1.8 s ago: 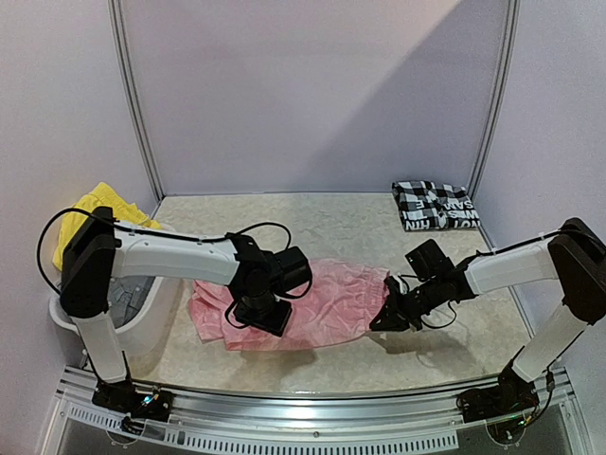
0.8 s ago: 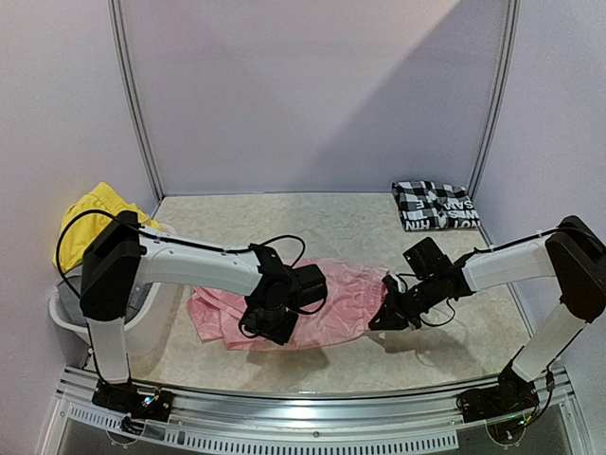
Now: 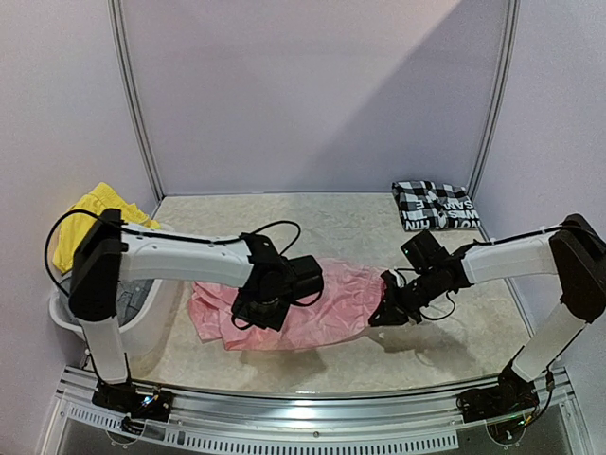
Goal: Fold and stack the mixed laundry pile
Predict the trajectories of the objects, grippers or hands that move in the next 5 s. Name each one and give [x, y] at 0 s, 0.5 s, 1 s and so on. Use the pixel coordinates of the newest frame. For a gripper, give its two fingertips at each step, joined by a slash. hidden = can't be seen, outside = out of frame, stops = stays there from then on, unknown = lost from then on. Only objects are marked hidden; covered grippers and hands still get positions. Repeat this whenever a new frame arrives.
pink patterned shorts: [292, 305] [303, 294] [295, 268] [288, 249] [304, 254] [352, 297] [351, 299] stops
robot's left gripper: [258, 319]/[258, 319] [209, 260]/[209, 260] [146, 206]/[146, 206] [84, 165]/[84, 165] [161, 118]/[161, 118] [214, 230]/[249, 226] [250, 270]/[276, 275] [298, 323]/[318, 339] [293, 350]/[311, 365] [301, 362]/[306, 366] [297, 354]/[298, 355]
robot's right gripper: [370, 322]/[371, 323] [377, 252]/[377, 252] [403, 216]/[404, 217] [449, 174]/[449, 176] [427, 157]/[427, 159] [399, 211]/[414, 229] [417, 249]/[437, 261] [425, 282]/[446, 292] [422, 293]/[444, 302] [423, 300]/[445, 309] [423, 302]/[445, 311]

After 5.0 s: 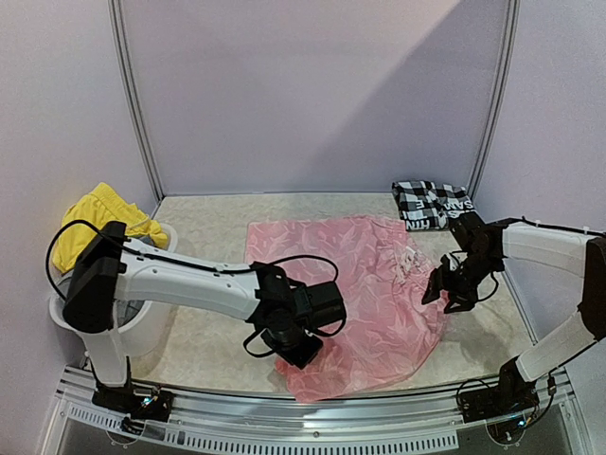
pink patterned shorts: [347, 299] [339, 300] [333, 300] [332, 300] [332, 300] [332, 300] [329, 294] [325, 285] stops
robot's left gripper: [299, 356]/[299, 356] [263, 348]/[266, 349] [251, 333]/[254, 334] [204, 293]/[226, 298] [247, 297]/[268, 304] [267, 319]/[283, 325] [257, 298]/[272, 302] [242, 276]/[261, 281] [220, 269]/[249, 284] [245, 328]/[267, 351] [267, 343]/[278, 368]
robot's right gripper: [423, 302]/[445, 310] [421, 305]/[443, 313] [419, 302]/[441, 311] [416, 286]/[438, 295] [414, 278]/[436, 287] [419, 293]/[441, 298] [417, 300]/[439, 305] [406, 285]/[427, 293] [414, 272]/[435, 283] [422, 299]/[443, 313] [421, 295]/[439, 310]

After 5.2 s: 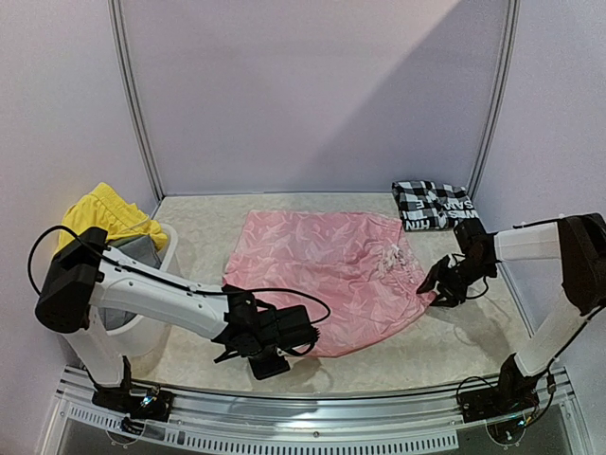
pink patterned shorts: [323, 282] [322, 282] [327, 285] [332, 284] [336, 281] [340, 278] [337, 267] [339, 265] [341, 266] stops
robot's left gripper: [268, 343]/[276, 368] [274, 349]/[274, 349] [275, 342]/[275, 342] [275, 347]/[275, 347] [274, 307]/[274, 307] [283, 239]/[283, 239] [292, 192]/[292, 192] [299, 194]/[299, 194] [303, 200]/[304, 201] [301, 171]/[310, 173] [301, 226]/[307, 229]
robot's right gripper: [419, 292]/[432, 303] [423, 297]/[424, 298] [436, 297]/[437, 297] [452, 310]/[453, 310] [461, 291]/[462, 292] [458, 268]/[459, 269] [445, 245]/[446, 246] [443, 250]/[444, 251] [438, 254]/[439, 254] [437, 250]/[439, 254] [437, 214]/[449, 226]

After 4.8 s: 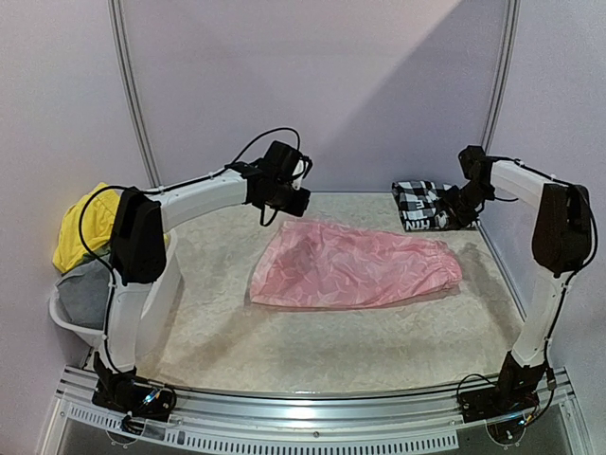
pink patterned shorts: [344, 266] [344, 270] [342, 281] [337, 302] [337, 320] [337, 320] [337, 320] [337, 320] [337, 320] [337, 318] [335, 310]
robot's left gripper: [298, 203]/[305, 206] [302, 255]/[307, 257] [296, 287]/[299, 288] [273, 334]/[277, 336] [238, 291]/[258, 298] [246, 285]/[261, 287] [252, 290]/[264, 291] [253, 295]/[265, 295] [255, 294]/[264, 295] [266, 271]/[266, 271] [270, 228]/[270, 228]
robot's right gripper: [437, 216]/[447, 229] [410, 253]/[420, 260] [406, 284]/[416, 289] [401, 311]/[411, 315] [402, 284]/[423, 292] [405, 274]/[428, 285] [406, 271]/[429, 282] [406, 271]/[429, 281] [406, 272]/[429, 281] [408, 273]/[432, 282] [415, 271]/[438, 280]

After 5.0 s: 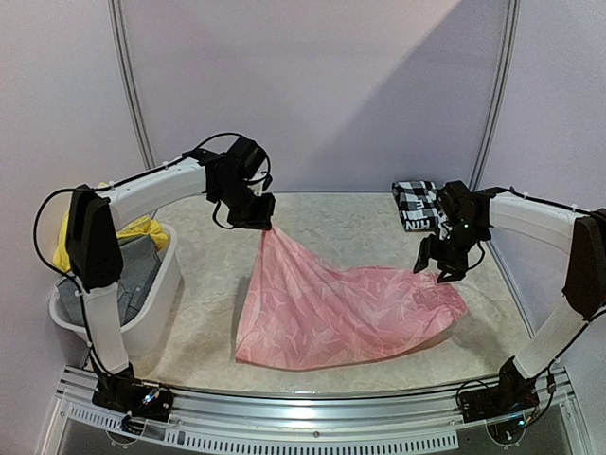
pink patterned shorts: [335, 309] [335, 310] [335, 310] [335, 309] [336, 306] [338, 300] [340, 304] [340, 304] [340, 304] [332, 305] [309, 306]
robot's left gripper: [269, 228]/[269, 228] [267, 243]/[267, 243] [269, 245]/[269, 245] [269, 244]/[269, 244] [268, 236]/[268, 236] [263, 235]/[263, 235] [239, 222]/[272, 225] [298, 212]/[331, 239] [393, 286]/[407, 317] [340, 325]/[351, 347] [295, 302]/[313, 327]
robot's right gripper: [415, 271]/[439, 280] [412, 252]/[435, 258] [407, 271]/[426, 270] [414, 278]/[414, 278] [420, 267]/[420, 267] [421, 261]/[422, 261] [415, 248]/[441, 252] [435, 280]/[465, 294] [452, 266]/[481, 282] [442, 295]/[457, 301] [407, 306]/[419, 309]

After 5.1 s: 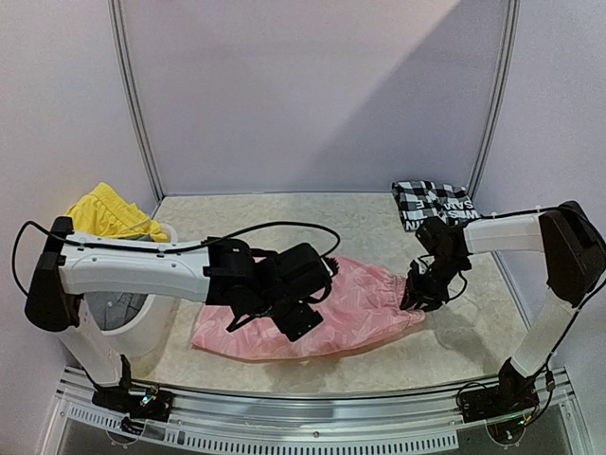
pink patterned shorts: [303, 306] [303, 306] [303, 306] [303, 306] [301, 307] [296, 308] [294, 309] [294, 309] [301, 311] [318, 313] [338, 313]
robot's left gripper: [284, 284]/[310, 319] [351, 265]/[373, 299] [397, 294]/[408, 325] [395, 314]/[402, 335] [398, 323]/[398, 323] [392, 323]/[392, 323] [394, 323]/[394, 323] [394, 322]/[394, 322] [375, 295]/[398, 329] [324, 278]/[347, 296] [278, 303]/[299, 315]
robot's right gripper: [402, 308]/[415, 311] [425, 256]/[450, 269] [447, 280]/[474, 296] [454, 283]/[482, 301] [453, 278]/[482, 299] [430, 276]/[456, 304] [396, 289]/[417, 317] [389, 305]/[396, 315] [391, 297]/[393, 298] [412, 285]/[413, 286] [427, 257]/[428, 257]

